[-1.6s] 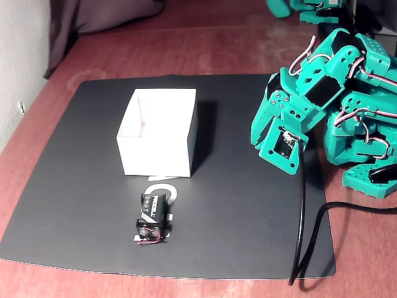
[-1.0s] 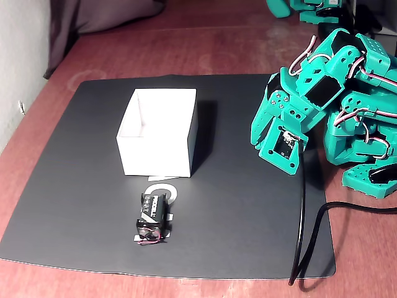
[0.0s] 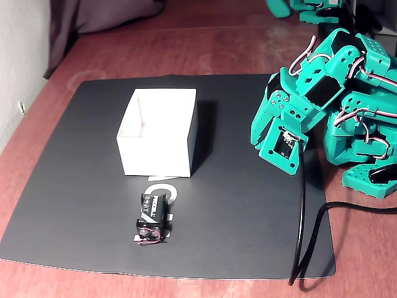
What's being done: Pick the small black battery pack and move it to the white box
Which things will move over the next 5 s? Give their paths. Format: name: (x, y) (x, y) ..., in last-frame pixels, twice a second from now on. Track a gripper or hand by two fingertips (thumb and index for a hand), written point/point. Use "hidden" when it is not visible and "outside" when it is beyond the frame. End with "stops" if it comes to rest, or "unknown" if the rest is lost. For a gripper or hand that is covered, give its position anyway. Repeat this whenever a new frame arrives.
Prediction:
gripper: (252, 146)/(252, 146) (252, 146)/(252, 146) (252, 146)/(252, 146) (252, 146)/(252, 146) (252, 146)/(252, 146) (252, 146)/(252, 146) (253, 147)/(252, 146) (253, 147)/(252, 147) (253, 146)/(253, 146) (246, 131)/(246, 131) (197, 116)/(197, 116)

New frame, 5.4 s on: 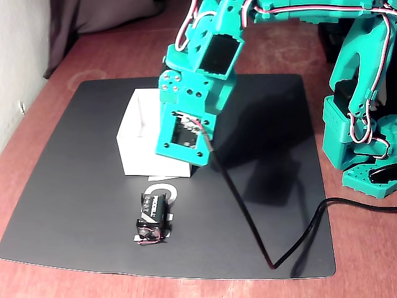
operator's hand: outside outside outside (216, 0)/(186, 6) (218, 0)/(190, 6) (221, 0)/(191, 3) (225, 2)/(183, 5) (225, 3)/(184, 8) stops
gripper: (170, 146)/(170, 146) (153, 180)/(152, 180) (151, 191)/(150, 190) (158, 202)/(144, 197) (166, 207)/(139, 201) (170, 215)/(141, 210) (165, 223)/(136, 218) (169, 229)/(140, 226) (169, 229)/(140, 226) (170, 229)/(141, 225) (168, 228)/(151, 225)

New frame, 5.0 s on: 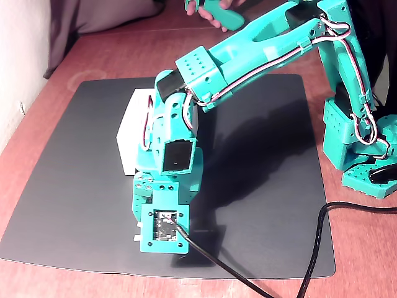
small black battery pack: (156, 218) (156, 218) (156, 218) (154, 210) (146, 208) (146, 207) (146, 207) (148, 207) stops
operator's hand: (225, 6)/(190, 12) (226, 5)/(194, 12) (226, 3)/(198, 11) (222, 0)/(195, 2) outside outside (214, 0)/(182, 2) (222, 2)/(189, 11) (223, 3)/(193, 13) (223, 3)/(195, 12) (215, 0)/(187, 4)
gripper: (168, 228)/(151, 225) (170, 227)/(153, 225) (170, 226)/(154, 224) (167, 216)/(152, 214) (155, 201)/(148, 201) (144, 192)/(123, 189) (151, 201)/(129, 199) (160, 210)/(139, 210) (163, 211)/(147, 212) (163, 211)/(149, 212) (157, 210)/(143, 211)

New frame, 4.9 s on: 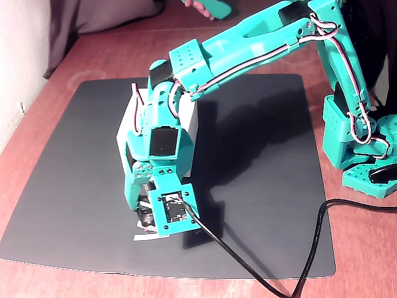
small black battery pack: (151, 206) (142, 205) (107, 169) (106, 117) (136, 82) (158, 98) (161, 116) (158, 117) (156, 118) (158, 120) (159, 124)
gripper: (157, 210)/(143, 212) (147, 210)/(132, 211) (114, 188)/(99, 187) (104, 114)/(89, 108) (143, 85)/(130, 79) (165, 106)/(152, 102) (171, 127)/(157, 125) (159, 125)/(146, 121) (160, 125)/(147, 122) (161, 126)/(148, 123) (163, 128)/(146, 124)

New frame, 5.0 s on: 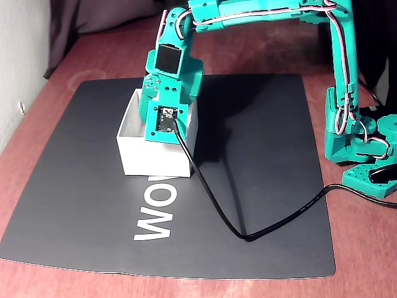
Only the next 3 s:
small black battery pack: (159, 123) (153, 138) (150, 141) stops
gripper: (164, 128)/(148, 125) (162, 126)/(142, 122) (142, 114)/(121, 106) (146, 85)/(124, 72) (221, 119)/(200, 109) (234, 123)/(216, 110) (251, 130)/(233, 118)

